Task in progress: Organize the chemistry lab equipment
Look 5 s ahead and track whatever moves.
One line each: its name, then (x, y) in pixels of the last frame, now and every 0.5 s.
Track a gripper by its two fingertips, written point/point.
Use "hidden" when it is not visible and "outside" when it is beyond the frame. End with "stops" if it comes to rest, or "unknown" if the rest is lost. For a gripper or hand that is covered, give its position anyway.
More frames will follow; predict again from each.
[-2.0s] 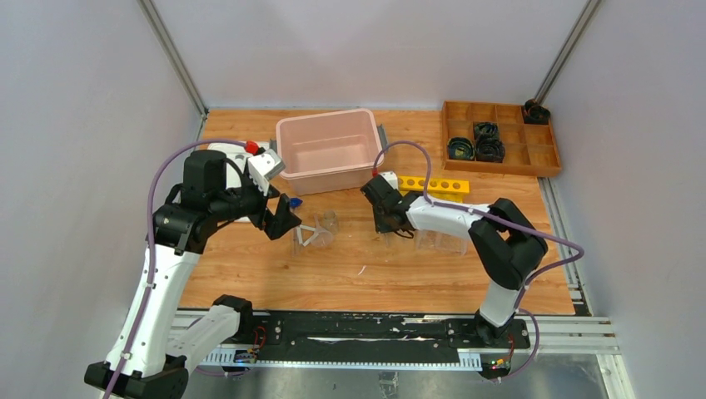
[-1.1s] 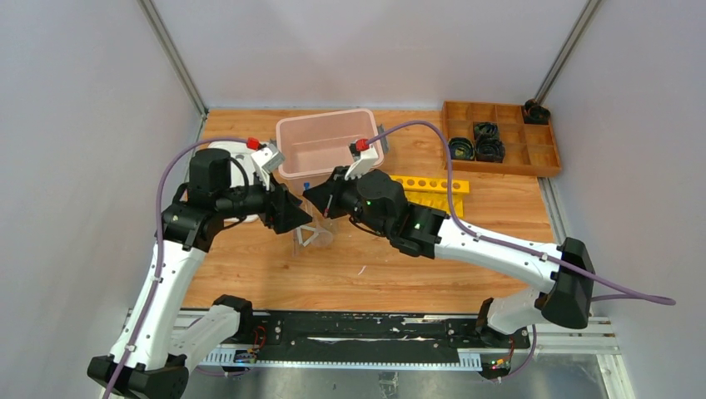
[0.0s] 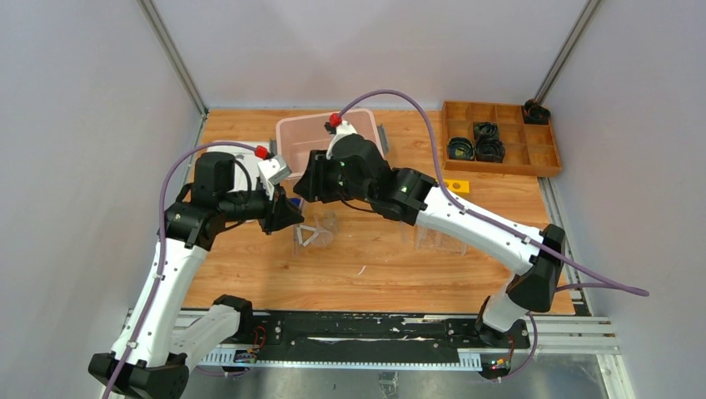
robot's left gripper: (303, 214)/(304, 217) (295, 204)/(309, 227) (286, 195)/(306, 220) (284, 195)/(305, 219) (284, 195)/(304, 219) (282, 193)/(304, 217) stops
robot's right gripper: (295, 188)/(306, 187) (304, 193)/(306, 192) (435, 189)/(438, 190) (466, 219)/(469, 219) (465, 224)/(467, 224) (464, 225)/(466, 226) (461, 226)/(466, 227) (443, 202)/(454, 205) (394, 219)/(406, 219) (394, 223)/(404, 222) (393, 224)/(393, 224)

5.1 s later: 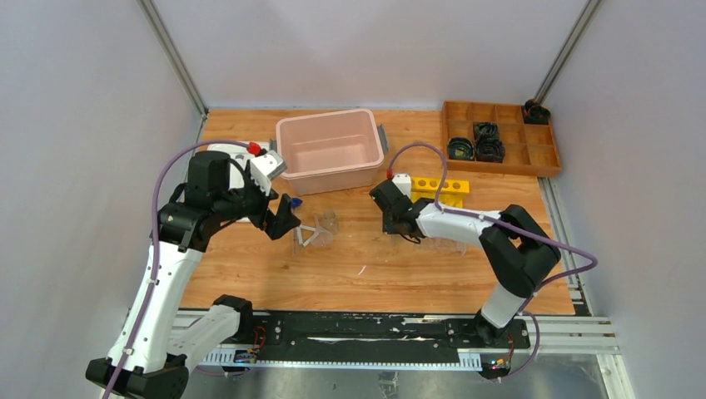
blue-capped test tube: (395, 233) (343, 202) (311, 191) hidden (306, 198) hidden hidden hidden hidden hidden hidden
robot's left gripper: (279, 196)/(301, 220) (292, 201)/(312, 220) (306, 201)/(316, 209) (312, 204)/(312, 204) (309, 208)/(310, 209) (298, 198)/(315, 219) (283, 191)/(307, 210) stops
robot's right gripper: (391, 225)/(391, 225) (343, 192)/(343, 192) (309, 183)/(309, 183) (304, 180)/(309, 179) (304, 185)/(310, 185) (332, 190)/(333, 190) (442, 220)/(443, 220) (455, 227)/(455, 227) (456, 232)/(457, 232) (453, 235)/(459, 236) (436, 214)/(451, 216)

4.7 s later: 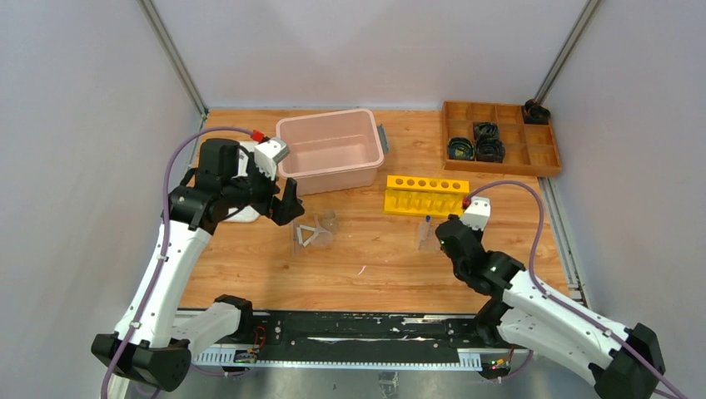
small clear glass flask: (329, 223) (329, 223) (329, 223) (329, 223) hidden hidden hidden hidden (357, 145) stops
clear plastic funnel: (323, 235) (323, 235) (323, 235) (323, 235) (329, 231) (334, 226) (334, 226) (328, 231) hidden hidden hidden
robot's left gripper: (280, 191)/(305, 209) (277, 190)/(303, 208) (261, 195)/(288, 210) (258, 195)/(285, 211) (259, 195)/(285, 211) (260, 196)/(286, 213) (263, 197)/(287, 214) (263, 197)/(287, 215) (251, 199)/(277, 214) stops
robot's right gripper: (451, 231)/(464, 233) (391, 210)/(409, 208) (318, 216)/(338, 207) (325, 217)/(333, 213) (323, 171)/(333, 166) (339, 133)/(349, 131) (346, 143)/(354, 141) (339, 132)/(361, 126) (310, 219)/(327, 203) (323, 244)/(334, 230) (327, 232)/(332, 227)

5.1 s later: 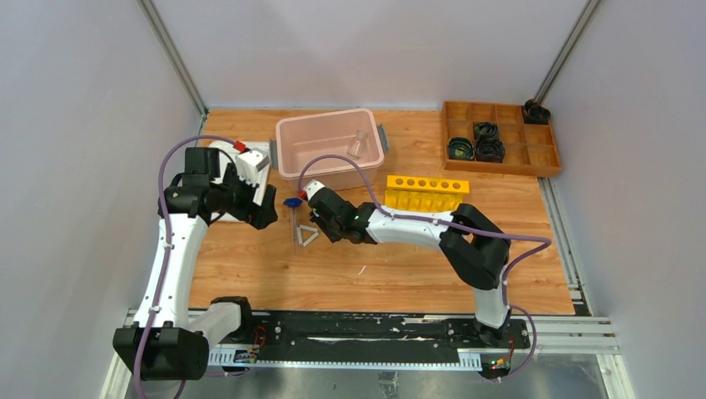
clear plastic funnel: hidden hidden hidden (323, 224) (334, 226) (334, 232) (336, 239) (340, 238) (336, 233) (337, 147) (357, 153)
robot's right gripper: (328, 230)/(331, 228) (324, 238)/(337, 231) (311, 232)/(325, 227) (320, 224)/(321, 224) (334, 205)/(334, 205) (327, 203)/(341, 198) (328, 235)/(338, 230) (335, 245)/(342, 244) (335, 238)/(335, 238) (343, 155)/(343, 155) (351, 160)/(361, 159)

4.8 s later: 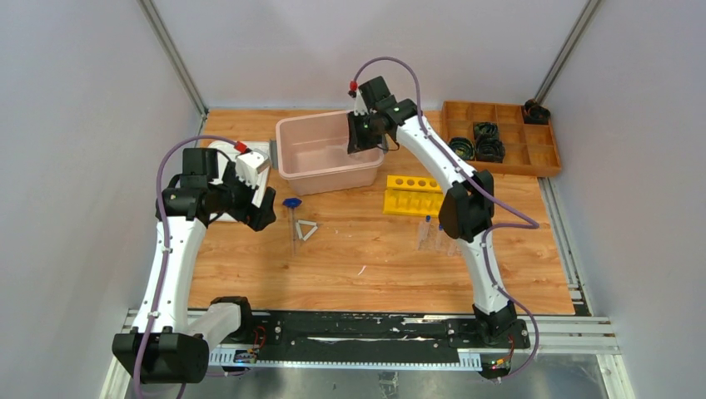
pink plastic bin: (329, 150) (328, 155) (328, 161) stops
graduated cylinder with blue base: (295, 225) (295, 225) (295, 225) (295, 225) (295, 225) (295, 228) (293, 234) (290, 237) (288, 191) (305, 155) (334, 159)
white clay triangle: (306, 229) (306, 229) (306, 229) (306, 229) (306, 229) (306, 230) (306, 233) (309, 240) (313, 248) stops
robot's left gripper: (250, 199)/(276, 217) (252, 202)/(277, 219) (256, 213)/(279, 230) (277, 217)/(295, 238) (280, 222)/(297, 240) (286, 233)/(295, 243) (279, 238)/(284, 247) (281, 242)/(283, 246) (279, 203)/(281, 208) (293, 150)/(295, 155) (324, 162)/(325, 167)
robot's right gripper: (348, 152)/(351, 151) (359, 160)/(369, 158) (350, 183)/(356, 181) (361, 178)/(374, 174) (373, 180)/(384, 177) (371, 186)/(376, 185) (372, 184)/(376, 183) (376, 183)/(378, 182) (381, 184)/(381, 184) (385, 184)/(385, 184) (388, 189)/(388, 189)

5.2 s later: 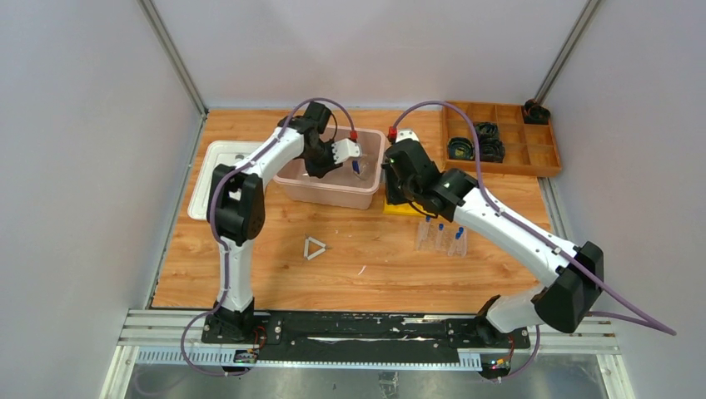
white clay triangle: (313, 248) (313, 248) (313, 248) (314, 249) (315, 251) (311, 227) (314, 186) (319, 181) stops
robot's left gripper: (322, 171)/(323, 176) (317, 151)/(326, 178) (248, 114)/(275, 139) (224, 174)/(253, 189) (230, 204)/(253, 214) (236, 211)/(255, 220) (242, 212)/(257, 218) (249, 206)/(264, 213) (239, 204)/(252, 218) (237, 213)/(242, 224) (234, 213)/(234, 213)
robot's right gripper: (387, 191)/(387, 191) (342, 220)/(351, 215) (312, 239)/(321, 230) (313, 245)/(319, 239) (316, 242)/(316, 242) (309, 201)/(309, 201) (315, 160)/(315, 160) (316, 180)/(325, 177) (326, 180)/(337, 176) (335, 170)/(340, 168) (346, 176)/(347, 175)

